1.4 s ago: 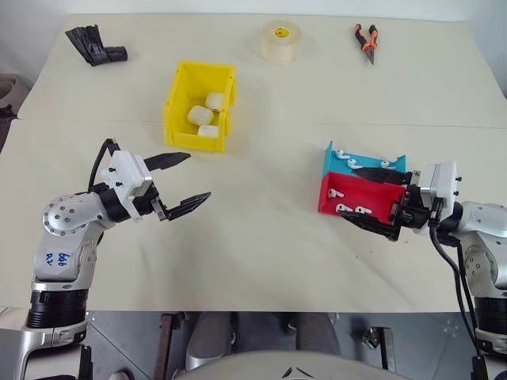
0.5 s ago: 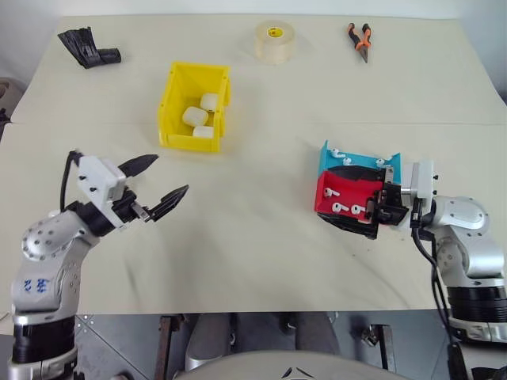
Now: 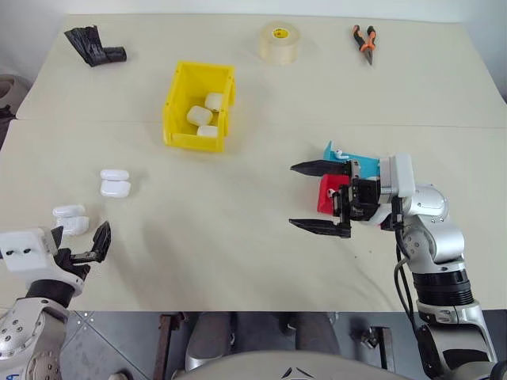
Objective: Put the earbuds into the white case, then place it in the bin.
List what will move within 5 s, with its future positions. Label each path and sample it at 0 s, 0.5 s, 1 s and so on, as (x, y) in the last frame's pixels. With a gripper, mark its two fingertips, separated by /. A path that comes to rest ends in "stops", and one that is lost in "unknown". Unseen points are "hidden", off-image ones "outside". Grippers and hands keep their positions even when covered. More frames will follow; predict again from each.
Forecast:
white earbud charging case: (71, 220) (69, 221) (68, 222) (70, 224) (147, 200) (223, 176) (265, 186) (288, 196) (307, 203) stops
white earbud: hidden hidden hidden (343, 163) (349, 164) (354, 165) stops
left gripper: (63, 226)/(108, 221) (61, 226)/(103, 223) (59, 225)/(98, 224) (57, 225)/(93, 227) (135, 196)/(168, 210) (214, 168)/(243, 193) (258, 173)/(281, 206) (285, 180)/(302, 219) (307, 184)/(320, 227) stops
right gripper: (290, 168)/(288, 220) (289, 173)/(289, 225) (289, 179)/(291, 229) (289, 181)/(292, 231) (322, 173)/(316, 220) (354, 165)/(341, 209) (374, 172)/(357, 213) (367, 182)/(356, 221) (358, 194)/(353, 227) (358, 201)/(354, 223) (357, 207)/(355, 220)

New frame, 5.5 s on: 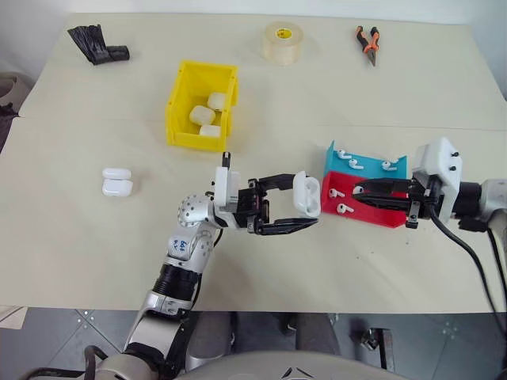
white earbud charging case: (307, 195) (304, 193) (305, 191) (305, 190) (306, 190) (300, 186) (288, 187) (287, 185) (289, 184) (289, 180) (289, 178)
white earbud: (360, 191) (333, 165) (318, 171) (312, 171) (315, 176) (306, 176) (293, 178) (292, 176) (294, 174) (292, 171) (292, 169)
left gripper: (306, 179)/(318, 220) (304, 178)/(315, 219) (304, 176)/(316, 217) (304, 176)/(315, 215) (306, 176)/(317, 215) (299, 172)/(311, 212) (287, 173)/(300, 212) (286, 171)/(301, 209) (287, 169)/(303, 207) (287, 166)/(303, 204) (286, 165)/(303, 202)
right gripper: (355, 184)/(351, 196) (329, 157)/(324, 169) (315, 162)/(310, 174) (310, 162)/(304, 174) (314, 165)/(308, 180) (332, 160)/(319, 188) (396, 170)/(376, 203) (386, 142)/(369, 173) (359, 142)/(349, 169) (347, 145)/(339, 168) (346, 149)/(340, 166)

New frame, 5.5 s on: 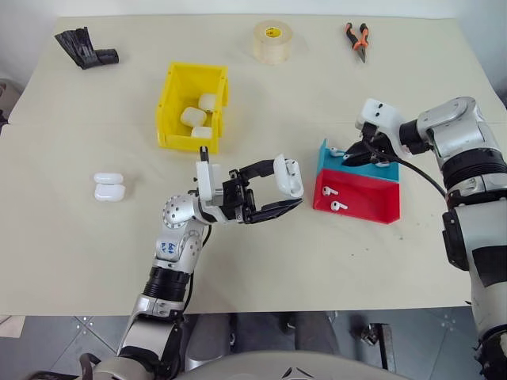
white earbud charging case: (288, 177) (290, 176) (293, 176) (296, 173) (298, 171) (299, 171) (299, 172) (300, 171) (299, 170) (295, 165) (284, 182)
white earbud: (292, 167) (294, 167) (298, 166) (301, 164) (303, 161) (303, 162) (304, 163) (305, 162) (304, 161) (300, 157) (291, 175)
white earbud: (349, 159) (348, 150) (348, 140) (329, 149) (316, 156) (309, 166) (309, 167) (315, 166) (311, 172) (303, 172) (293, 190)
left gripper: (286, 163)/(303, 200) (288, 163)/(305, 200) (292, 162)/(307, 200) (295, 159)/(309, 198) (297, 158)/(311, 196) (298, 159)/(311, 197) (299, 161)/(311, 197) (299, 159)/(312, 195) (298, 159)/(311, 195) (293, 155)/(308, 190) (286, 169)/(293, 203)
right gripper: (345, 154)/(341, 164) (344, 145)/(342, 154) (345, 134)/(342, 143) (328, 142)/(325, 152) (315, 149)/(312, 159) (307, 160)/(305, 170) (307, 160)/(305, 170) (314, 159)/(312, 168) (310, 165)/(309, 174) (307, 168)/(305, 180) (314, 178)/(312, 187)

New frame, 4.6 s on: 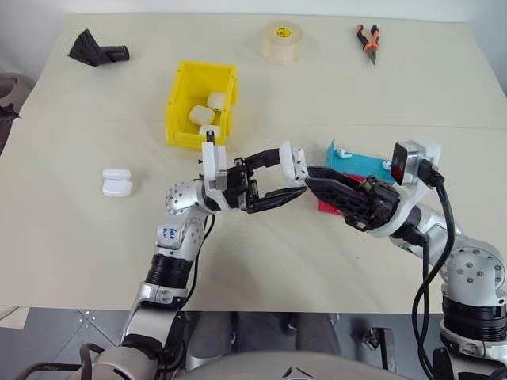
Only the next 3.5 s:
white earbud charging case: (294, 164) (282, 187) (284, 196) (289, 192) (227, 165) (186, 133) (207, 115) (209, 114)
white earbud: (299, 156) (289, 180) (291, 189) hidden hidden hidden hidden hidden
white earbud: (302, 172) (291, 195) (290, 204) hidden hidden hidden hidden hidden
left gripper: (292, 154)/(307, 188) (284, 173)/(289, 207) (287, 179)/(289, 214) (290, 175)/(294, 210) (221, 155)/(240, 179) (171, 125)/(202, 138) (181, 94)/(214, 107) (173, 145)/(197, 173)
right gripper: (307, 168)/(305, 180) (316, 180)/(314, 188) (311, 187)/(310, 192) (315, 192)/(314, 197) (346, 163)/(331, 191) (360, 145)/(337, 183) (347, 150)/(325, 188) (347, 165)/(330, 203)

